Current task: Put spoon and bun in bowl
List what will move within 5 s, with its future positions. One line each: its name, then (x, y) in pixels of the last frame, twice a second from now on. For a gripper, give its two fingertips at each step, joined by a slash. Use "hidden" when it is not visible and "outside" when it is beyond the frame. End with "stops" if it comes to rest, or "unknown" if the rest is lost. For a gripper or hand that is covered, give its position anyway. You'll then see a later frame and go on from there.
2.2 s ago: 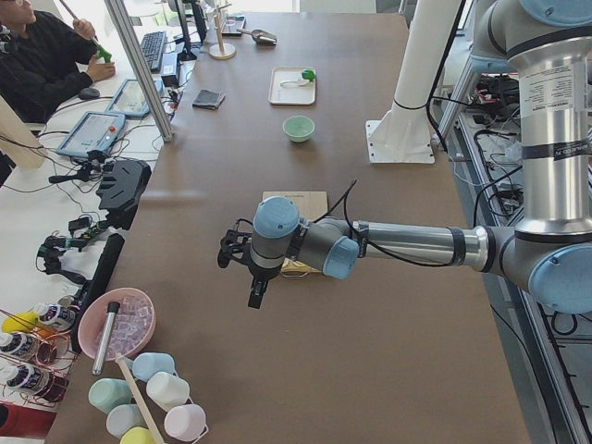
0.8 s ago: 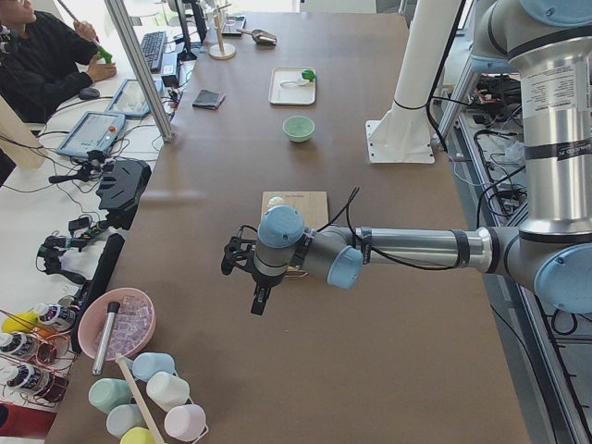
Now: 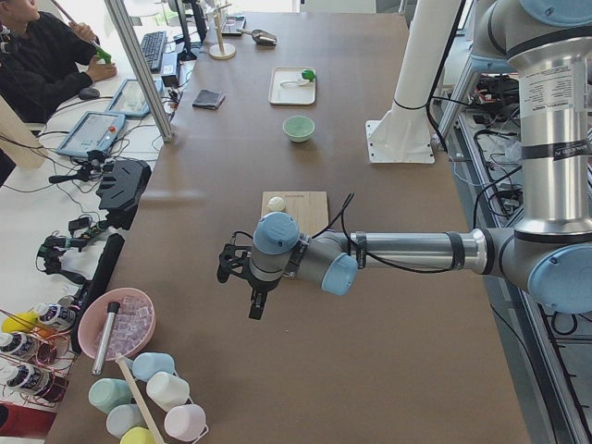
white bun: (277, 204) hidden hidden hidden hidden (277, 204) (277, 204) (276, 201) (273, 190) (274, 169) (277, 141)
robot's left gripper: (254, 312)/(261, 280) (246, 302)/(255, 271) (244, 271)/(252, 243) (261, 227)/(267, 204) (269, 212)/(275, 192) (276, 207)/(281, 189) (276, 212)/(282, 195) (276, 211)/(281, 198) (277, 200)/(278, 196) (269, 167)/(271, 164) (276, 139)/(277, 136)
robot's right gripper: (304, 7)/(304, 2) (303, 8)/(304, 2) (301, 6)/(302, 1) (299, 6)/(299, 1) (299, 8)/(299, 3) (292, 13)/(294, 9) (287, 20)/(289, 15) (286, 23)/(288, 18) (284, 22)/(287, 17) (278, 30)/(281, 24) (276, 54)/(279, 47)

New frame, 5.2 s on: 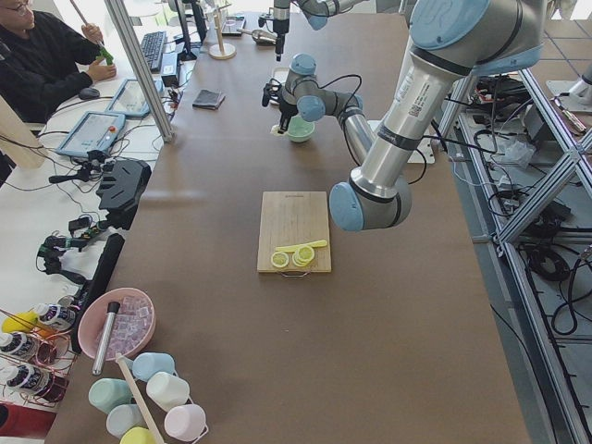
white bun: (278, 130) (287, 125) (294, 123) (295, 126) (296, 130) stops
robot's left gripper: (281, 133)/(281, 130) (289, 124)/(289, 122) (297, 124)/(298, 122) (301, 126)/(302, 123) (299, 127)/(301, 119) (295, 128)/(298, 113) (289, 128)/(293, 114) (288, 128)/(291, 114) (287, 129)/(290, 114) (284, 128)/(287, 114) (266, 139)/(273, 125)
robot's right gripper: (279, 64)/(282, 57) (286, 79)/(288, 71) (286, 81)/(288, 73) (286, 82)/(288, 73) (282, 85)/(285, 75) (282, 87)/(284, 77) (284, 89)/(287, 80) (287, 88)/(288, 81) (288, 89)/(289, 84) (287, 85)/(288, 83) (278, 78)/(279, 76)

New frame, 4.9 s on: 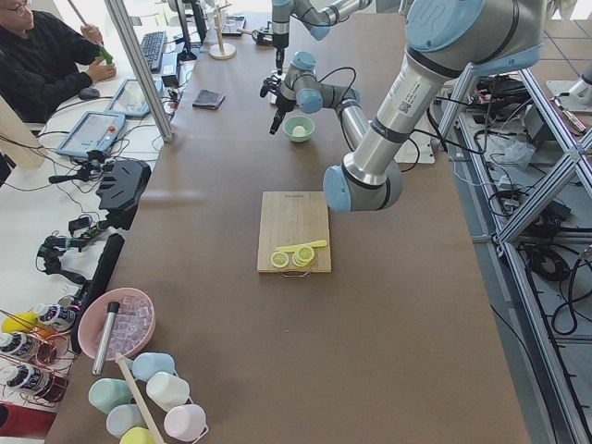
robot's left gripper: (271, 135)/(277, 121) (231, 166)/(244, 152) (202, 187)/(218, 172) (194, 191)/(211, 176) (195, 198)/(212, 182) (192, 218)/(208, 201) (187, 259)/(204, 236) (202, 286)/(216, 259) (230, 312)/(240, 281) (236, 320)/(244, 288) (236, 321)/(243, 289)
robot's right gripper: (280, 77)/(280, 76) (274, 92)/(274, 90) (282, 113)/(283, 111) (288, 119)/(288, 116) (276, 104)/(278, 95) (269, 64)/(269, 55) (277, 30)/(275, 19) (293, 19)/(291, 10) (300, 20)/(299, 12) (298, 23)/(298, 15) (296, 23)/(295, 16)

